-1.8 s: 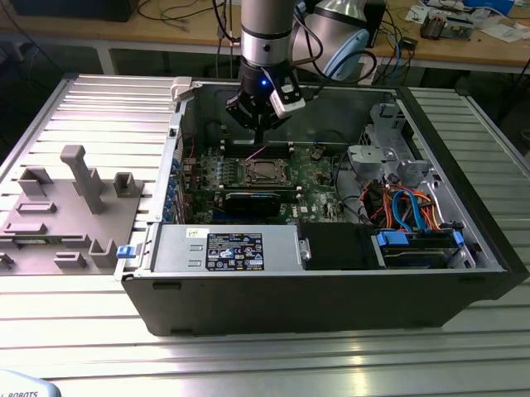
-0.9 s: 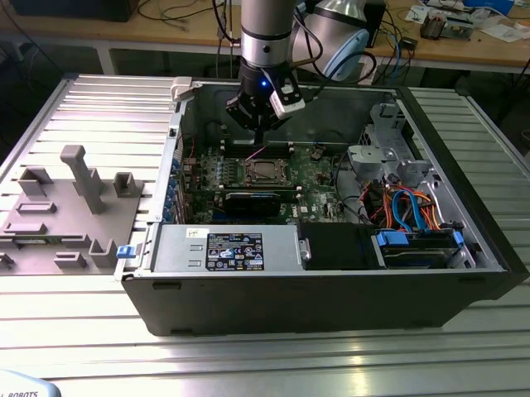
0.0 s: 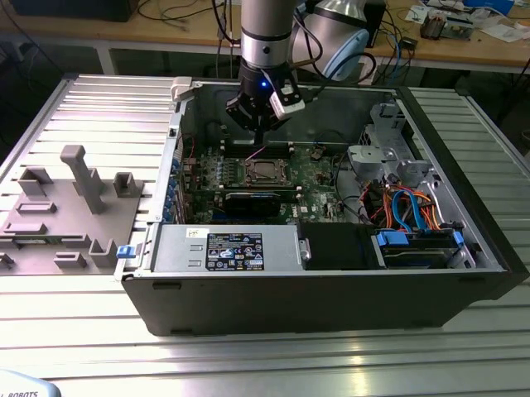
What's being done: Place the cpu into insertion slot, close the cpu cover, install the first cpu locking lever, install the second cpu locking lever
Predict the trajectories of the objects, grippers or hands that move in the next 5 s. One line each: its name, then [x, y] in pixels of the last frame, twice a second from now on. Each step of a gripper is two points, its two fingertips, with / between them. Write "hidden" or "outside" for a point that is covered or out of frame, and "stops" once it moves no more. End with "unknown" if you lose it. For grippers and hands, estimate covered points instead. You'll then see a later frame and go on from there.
gripper: [259, 143]/[259, 143] [259, 145]/[259, 145] [259, 146]/[258, 146] [259, 148]/[258, 148] [259, 150]/[258, 150] [259, 149]/[258, 149] [259, 150]/[258, 150] [260, 151]/[260, 151] [262, 153]/[262, 153] [264, 155]/[264, 155] [266, 156]/[265, 156]

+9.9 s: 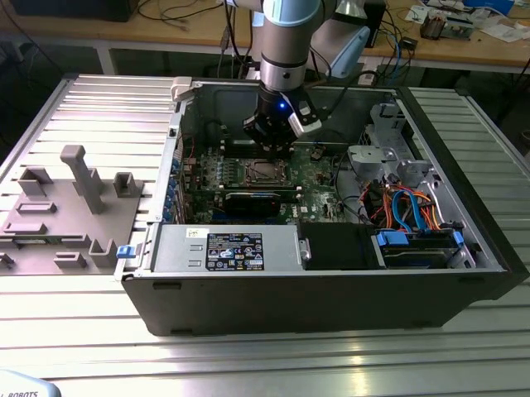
gripper: [272, 158]/[272, 158] [272, 157]/[271, 157] [272, 157]/[272, 157] [272, 156]/[272, 156] [272, 156]/[272, 156] [272, 158]/[272, 158] [273, 164]/[272, 164] [273, 171]/[273, 171] [274, 167]/[273, 167] [274, 163]/[274, 163] [274, 160]/[274, 160]

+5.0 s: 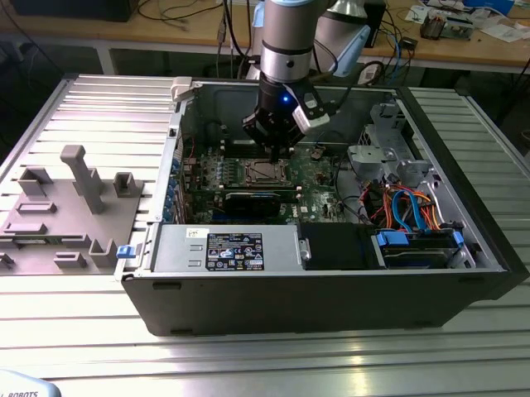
gripper: [274, 160]/[274, 160] [274, 160]/[274, 160] [274, 160]/[274, 160] [275, 164]/[275, 164] [276, 171]/[275, 171] [276, 176]/[276, 176] [273, 174]/[273, 174] [270, 173]/[270, 173] [265, 174]/[264, 174] [260, 176]/[260, 176] [257, 178]/[257, 178]

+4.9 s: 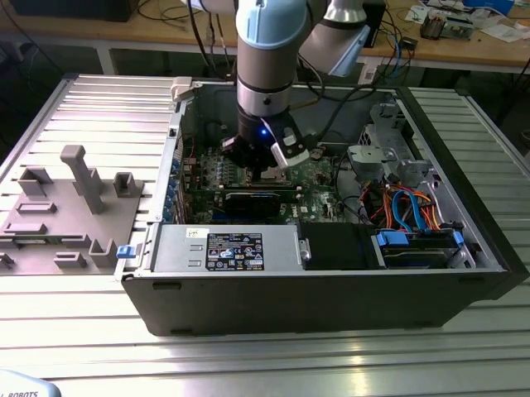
gripper: [258, 178]/[257, 178] [255, 179]/[254, 179] [252, 180]/[251, 180] [250, 181]/[249, 181] [248, 183]/[247, 183] [246, 182]/[246, 182] [246, 180]/[246, 180] [243, 179]/[243, 179] [243, 178]/[242, 178] [243, 166]/[243, 166] [243, 158]/[243, 158]

